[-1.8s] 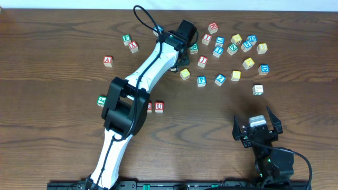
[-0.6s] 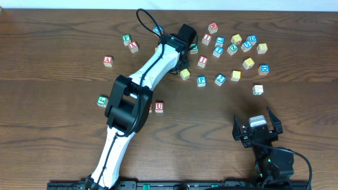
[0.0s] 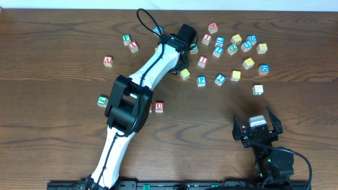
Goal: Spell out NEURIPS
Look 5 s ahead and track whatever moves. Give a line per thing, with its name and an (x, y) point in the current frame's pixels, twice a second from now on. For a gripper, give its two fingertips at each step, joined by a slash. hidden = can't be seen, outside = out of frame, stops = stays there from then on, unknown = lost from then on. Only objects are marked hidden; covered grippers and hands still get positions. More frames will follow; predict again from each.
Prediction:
robot's left gripper: (169, 66)/(176, 65) (170, 66)/(175, 65) (170, 66)/(175, 65) (170, 62)/(176, 62) (166, 54)/(172, 53) (177, 64)/(183, 65) (173, 77)/(179, 78) (172, 96)/(178, 96) (173, 103)/(179, 104) (174, 105)/(180, 105) (171, 108)/(177, 109)

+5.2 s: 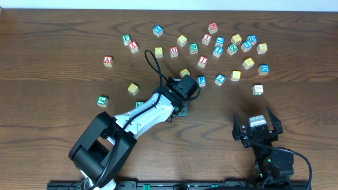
robot's left gripper: (171, 108)/(177, 108) (169, 106)/(175, 106) (166, 104)/(171, 104) (166, 105)/(172, 105) (166, 106)/(172, 106) (166, 106)/(172, 106) (165, 108)/(171, 108) (166, 108)/(171, 109) (167, 109)/(173, 109) (167, 109)/(174, 109) (167, 109)/(176, 109)

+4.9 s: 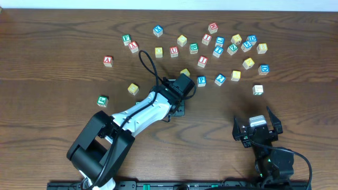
robot's left gripper: (166, 109)/(176, 109) (165, 107)/(174, 106) (164, 106)/(173, 106) (164, 106)/(173, 106) (164, 105)/(173, 106) (164, 104)/(173, 105) (162, 92)/(175, 94) (130, 77)/(146, 77) (113, 81)/(133, 83) (109, 81)/(128, 85) (85, 77)/(103, 77)

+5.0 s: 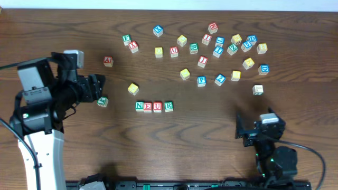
robot's left gripper: (85, 77)/(103, 77) (81, 76)/(108, 77) (77, 79)/(105, 79) (82, 82)/(107, 79) stops
robot's right gripper: (238, 114)/(267, 109) (241, 66)/(275, 59) (211, 58)/(237, 52) (197, 38)/(225, 30) (204, 35)/(230, 35) (201, 39)/(227, 46) (202, 41)/(222, 50) (202, 46)/(220, 55) (198, 51)/(216, 59) (197, 51)/(215, 59) (197, 58)/(214, 66)

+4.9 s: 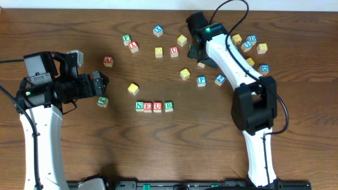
robot's right gripper: (198, 56)/(214, 63) (196, 56)/(212, 63) (198, 52)/(213, 60) (199, 53)/(213, 60) (200, 57)/(212, 64) (201, 57)/(211, 63) (202, 58)/(210, 63) (203, 59)/(209, 63) stops

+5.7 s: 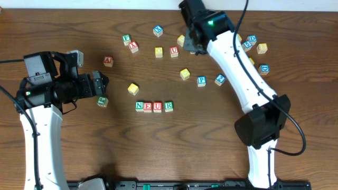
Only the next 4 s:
robot's right gripper: (197, 45)/(202, 46) (189, 60)/(194, 60) (192, 91)/(196, 91) (189, 102)/(193, 102) (188, 105)/(192, 105) (186, 105)/(190, 105) (184, 103)/(189, 103) (182, 103)/(186, 103) (180, 105)/(185, 105)

